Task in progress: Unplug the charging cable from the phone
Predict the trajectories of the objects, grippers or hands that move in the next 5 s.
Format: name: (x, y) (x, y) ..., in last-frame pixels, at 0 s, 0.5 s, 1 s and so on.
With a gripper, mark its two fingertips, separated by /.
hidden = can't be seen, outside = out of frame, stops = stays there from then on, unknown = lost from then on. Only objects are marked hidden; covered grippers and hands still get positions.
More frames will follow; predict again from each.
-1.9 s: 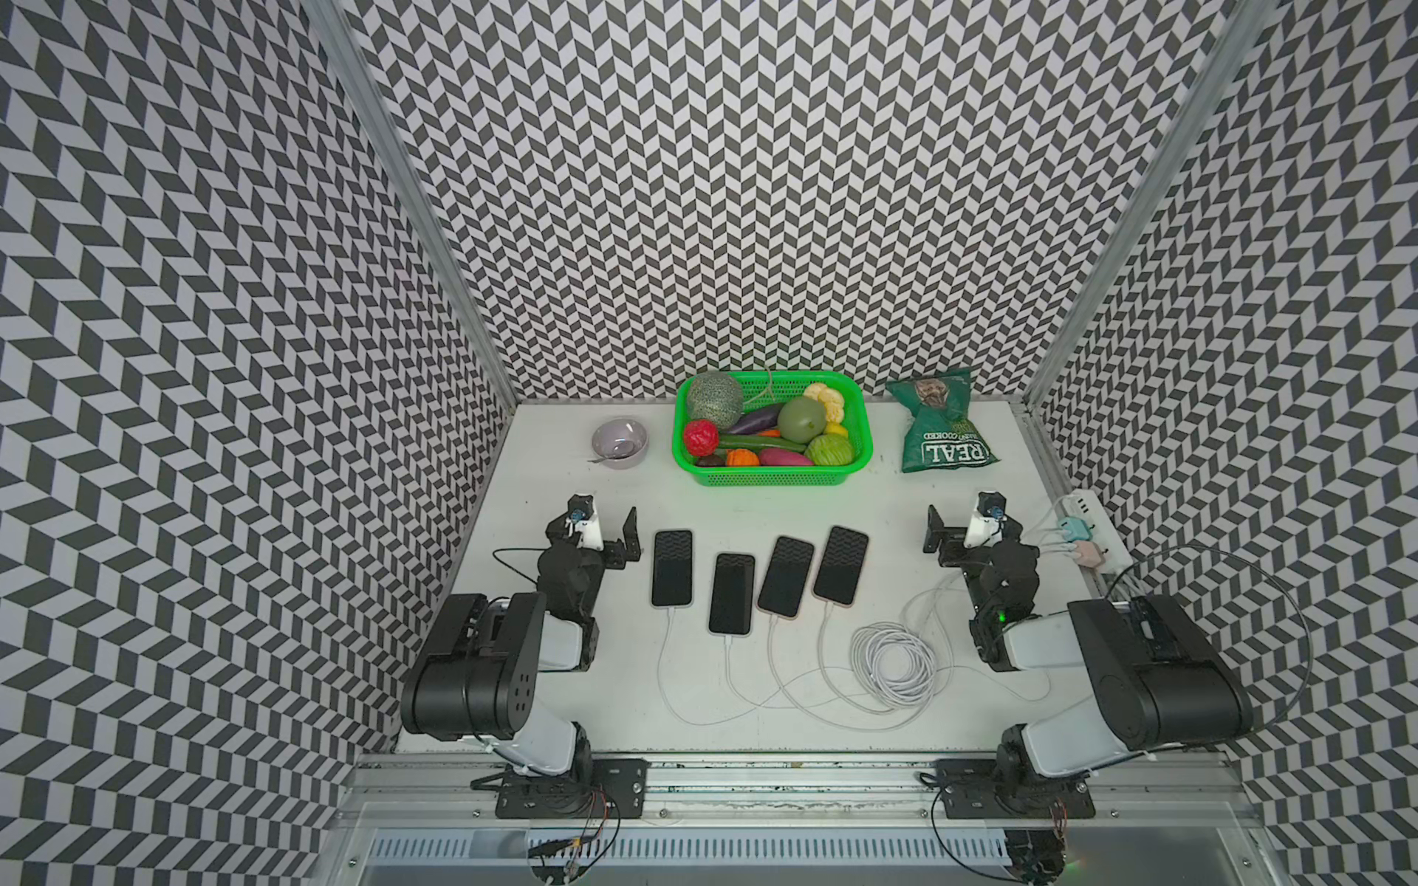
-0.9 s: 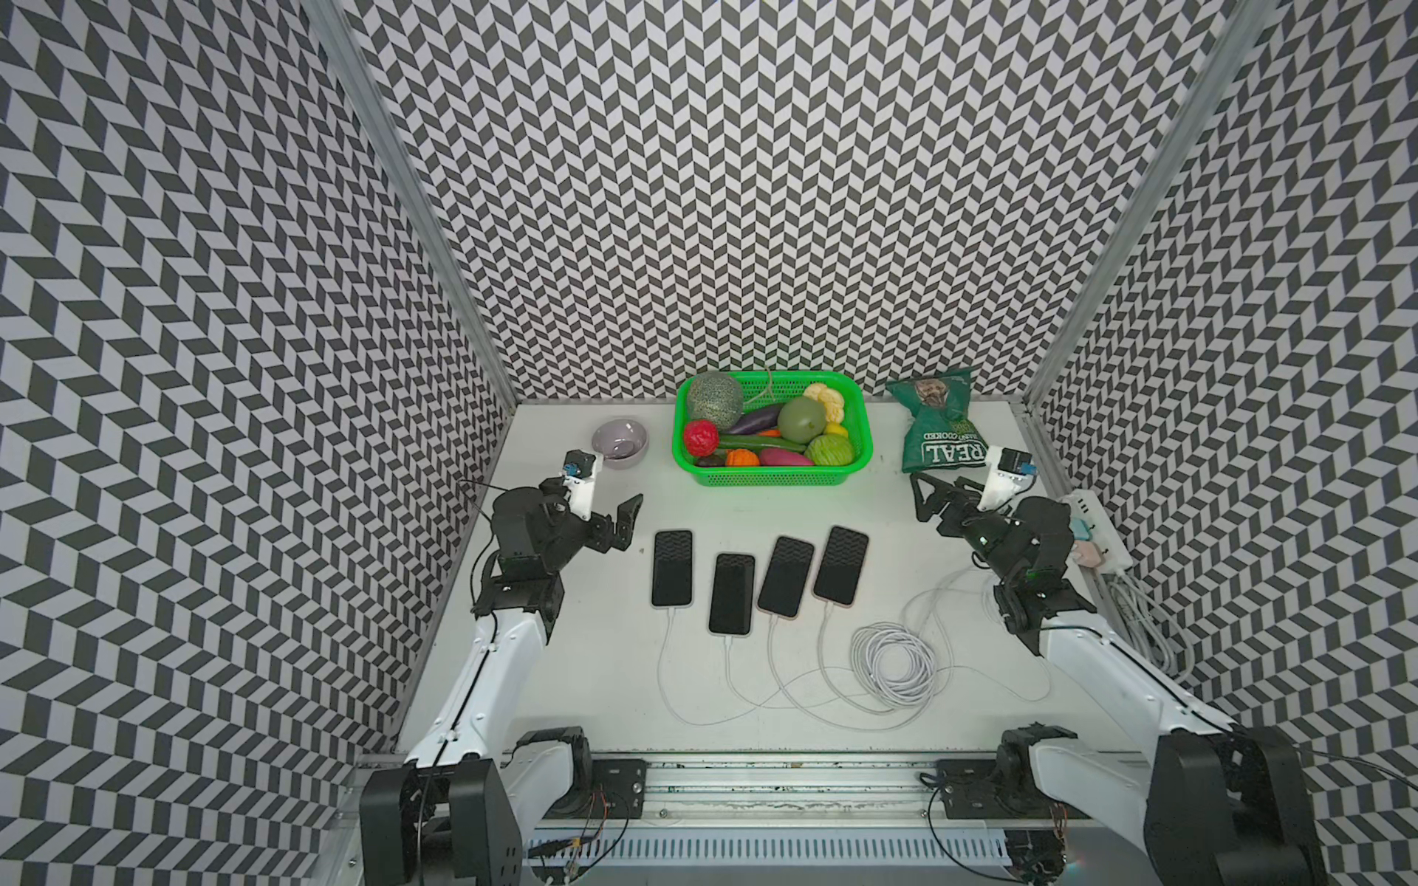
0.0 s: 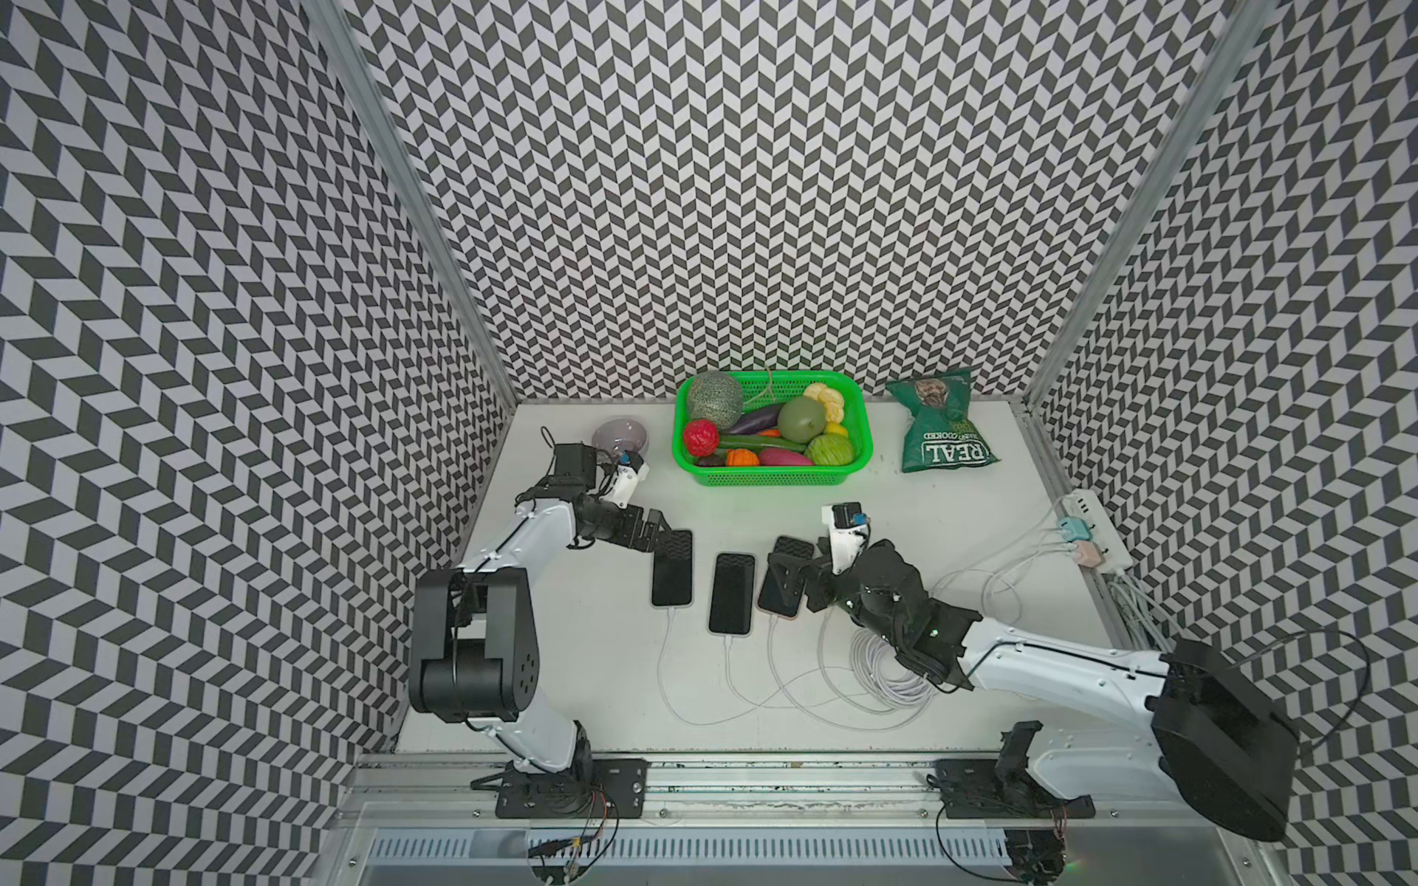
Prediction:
black phone: (671, 567) (671, 567) (671, 567) (671, 566) (670, 565) (669, 565) (669, 565) (657, 560) (651, 550) (653, 536) (658, 525)
robot's left gripper: (624, 521)/(668, 533) (637, 540)/(683, 554) (650, 546)/(696, 564) (651, 550)/(697, 567) (651, 546)/(693, 563) (653, 545)/(692, 560) (654, 544)/(692, 559) (639, 543)/(678, 554) (636, 524)/(676, 531) (632, 509)/(674, 516) (637, 500)/(679, 509)
robot's right gripper: (769, 557)/(816, 542) (742, 575)/(793, 556) (742, 578)/(794, 558) (740, 578)/(793, 559) (742, 577)/(794, 559) (743, 576)/(796, 558) (743, 576)/(796, 558) (744, 576)/(797, 559) (743, 578)/(795, 560) (731, 586)/(781, 566) (687, 603)/(731, 579)

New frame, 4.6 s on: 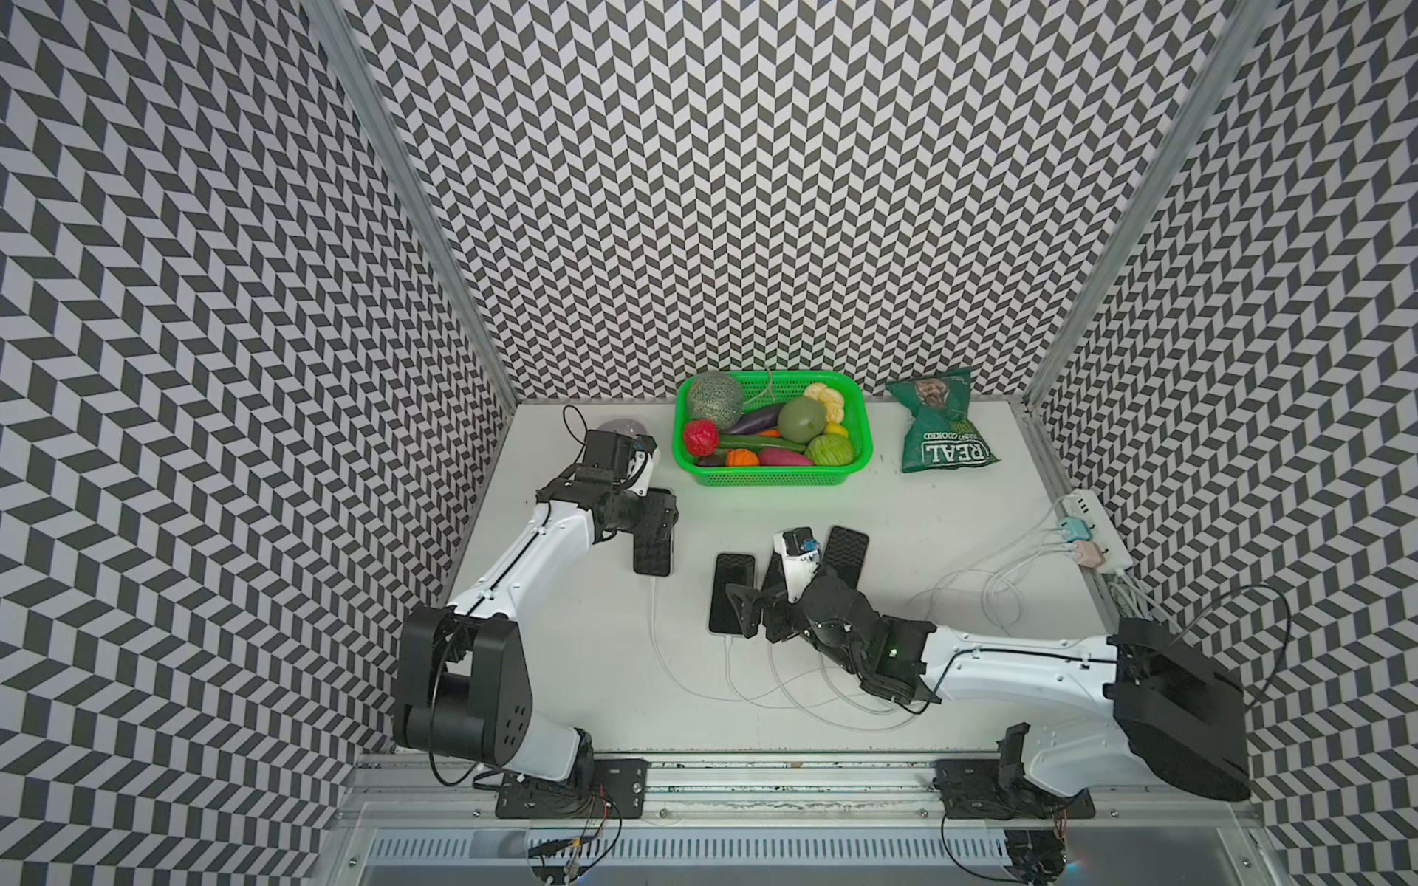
robot's right gripper: (727, 589)/(777, 568) (680, 604)/(723, 580) (653, 609)/(685, 593) (642, 602)/(661, 594) (644, 593)/(656, 588) (648, 591)/(655, 589) (650, 591)/(652, 591) (649, 599)/(651, 598) (642, 605)/(659, 598) (653, 614)/(684, 601) (673, 614)/(709, 596)

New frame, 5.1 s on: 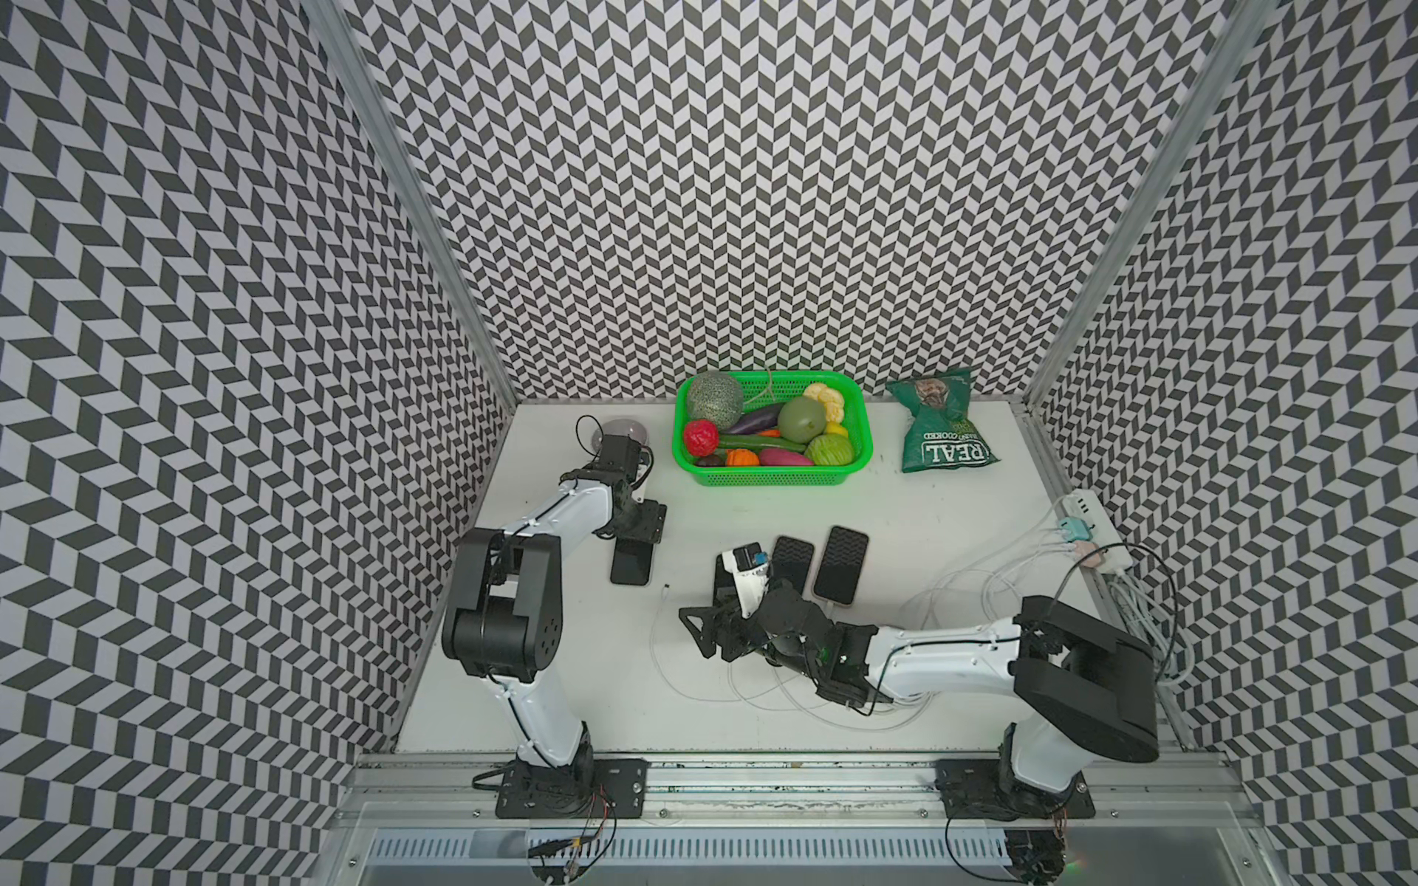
robot's left gripper: (615, 524)/(655, 530) (610, 533)/(660, 542) (613, 515)/(664, 525) (660, 510)/(708, 532) (690, 536)/(735, 561) (702, 550)/(746, 576) (714, 554)/(757, 581) (718, 556)/(760, 584) (715, 553)/(758, 582) (710, 550)/(753, 578) (691, 539)/(738, 560)
robot's right gripper: (680, 613)/(716, 594) (697, 607)/(734, 589) (708, 604)/(745, 586) (714, 600)/(752, 584) (733, 596)/(772, 582) (760, 592)/(808, 580) stops

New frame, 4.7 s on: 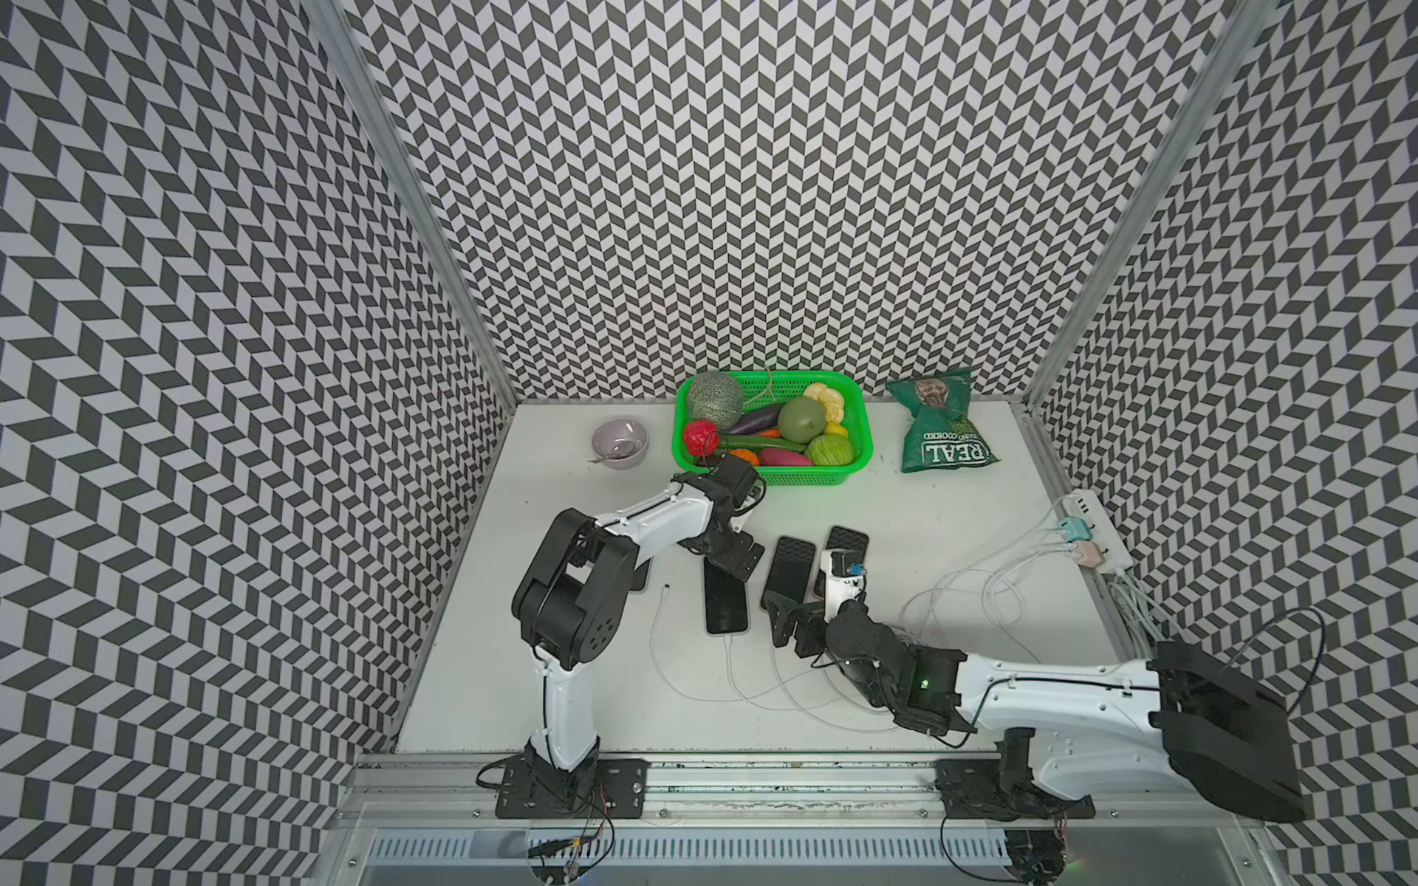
black phone: (724, 594) (724, 594) (724, 594) (724, 594) (724, 594) (724, 593) (720, 591) (717, 584) (716, 568) (714, 552) (716, 546)
white charging cable: (758, 696) (758, 696) (758, 696) (758, 696) (758, 696) (758, 695) (758, 691) (758, 679) (758, 666) (758, 652) (758, 649)
white charging cable: (815, 704) (815, 704) (815, 704) (815, 704) (815, 704) (814, 703) (808, 698) (804, 686) (800, 673) (796, 660) (795, 658)
robot's left gripper: (701, 545)/(746, 570) (690, 545)/(737, 565) (693, 562)/(741, 581) (693, 563)/(744, 576) (696, 566)/(748, 576) (701, 566)/(752, 578) (705, 563)/(747, 572) (708, 553)/(747, 566) (707, 530)/(745, 545) (702, 517)/(740, 531) (705, 506)/(742, 522)
robot's right gripper: (766, 595)/(819, 586) (769, 595)/(821, 585) (768, 595)/(820, 585) (768, 595)/(820, 585) (765, 599)/(817, 589) (768, 596)/(820, 587) (769, 592)/(821, 584) (769, 593)/(821, 584) (767, 593)/(819, 584) (761, 594)/(812, 583) (727, 599)/(774, 581)

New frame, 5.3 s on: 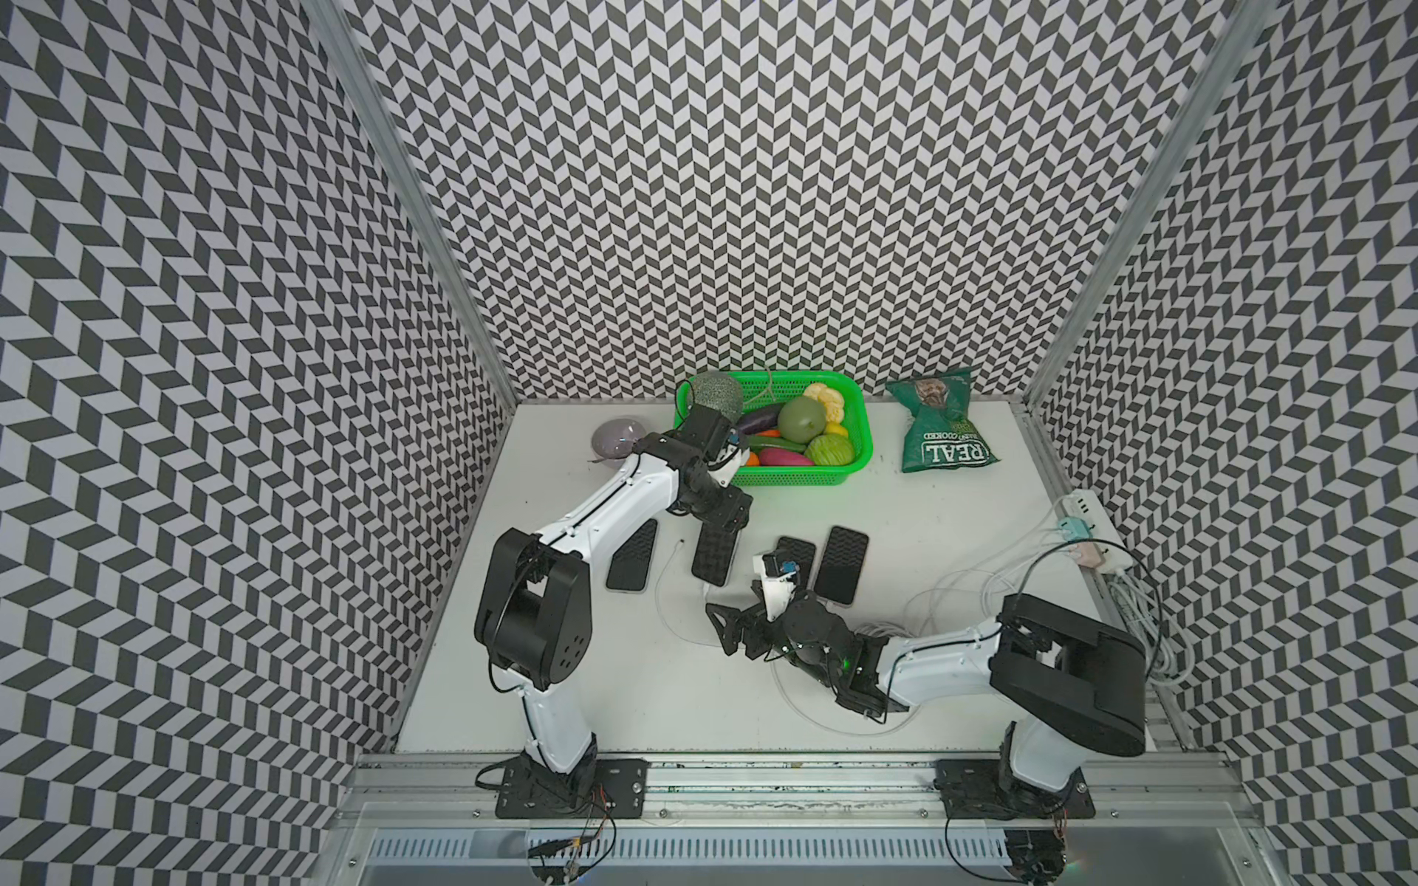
robot's right gripper: (708, 606)/(751, 585) (700, 605)/(738, 583) (702, 607)/(736, 586) (696, 592)/(724, 576) (702, 587)/(723, 577) (704, 588)/(713, 583) (699, 597)/(700, 596) (692, 612)/(695, 611) (685, 645)/(701, 632) (687, 662)/(716, 635) (719, 652)/(753, 624)

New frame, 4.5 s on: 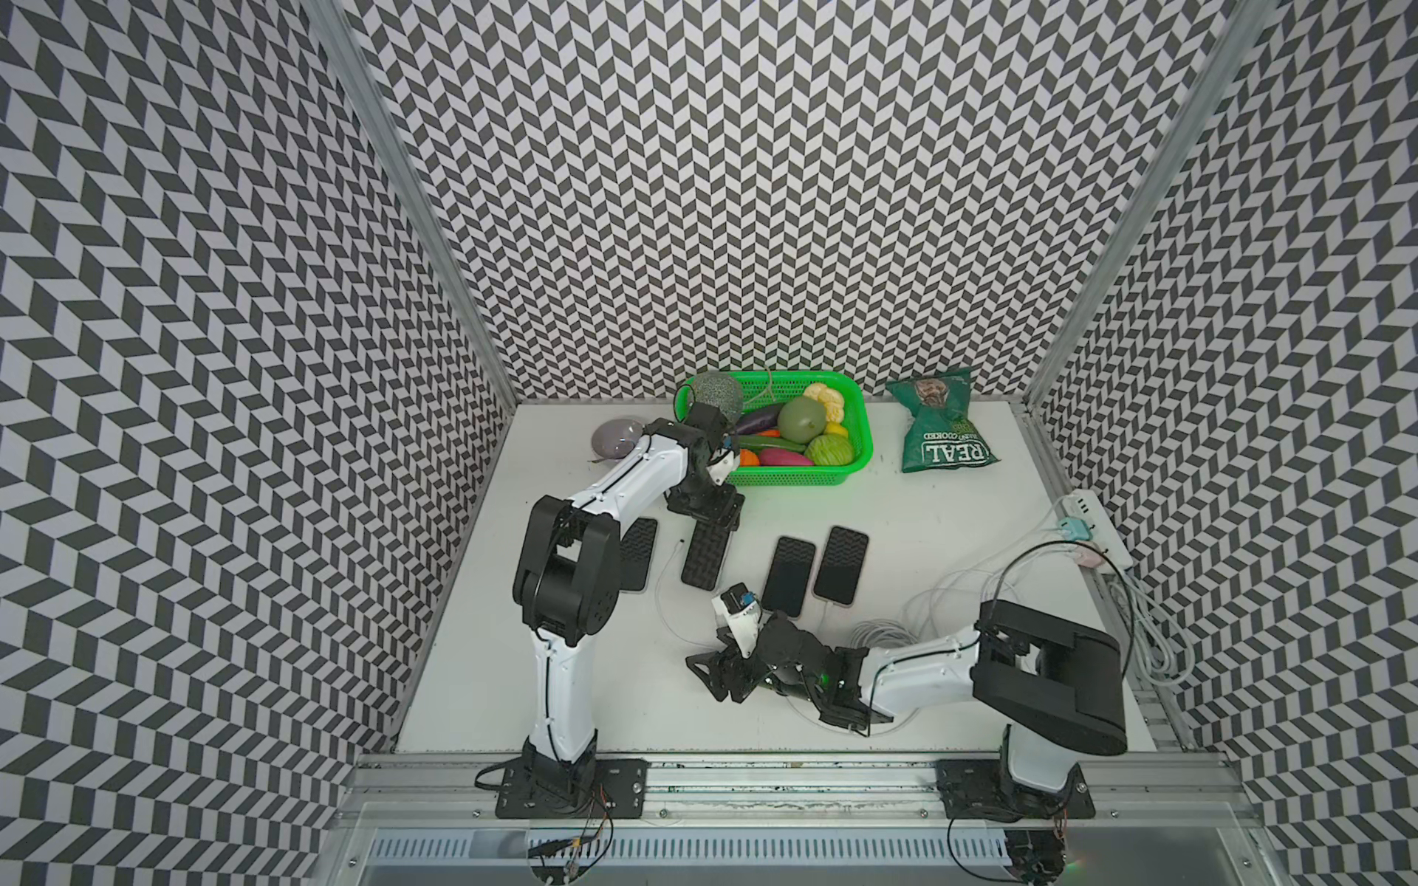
robot's left gripper: (699, 514)/(736, 527) (702, 519)/(738, 531) (700, 515)/(746, 531) (706, 502)/(753, 519) (731, 522)/(777, 545) (723, 521)/(770, 545) (717, 519)/(763, 546) (721, 495)/(767, 525) (709, 487)/(753, 515) stops
robot's right gripper: (687, 662)/(716, 635) (719, 652)/(753, 624) (748, 638)/(785, 612) (764, 624)/(806, 602) (811, 560)/(862, 565) (805, 541)/(853, 549) (816, 542)/(866, 550) (816, 541)/(865, 550) (818, 538)/(865, 551) (828, 534)/(875, 548) (820, 532)/(864, 543)

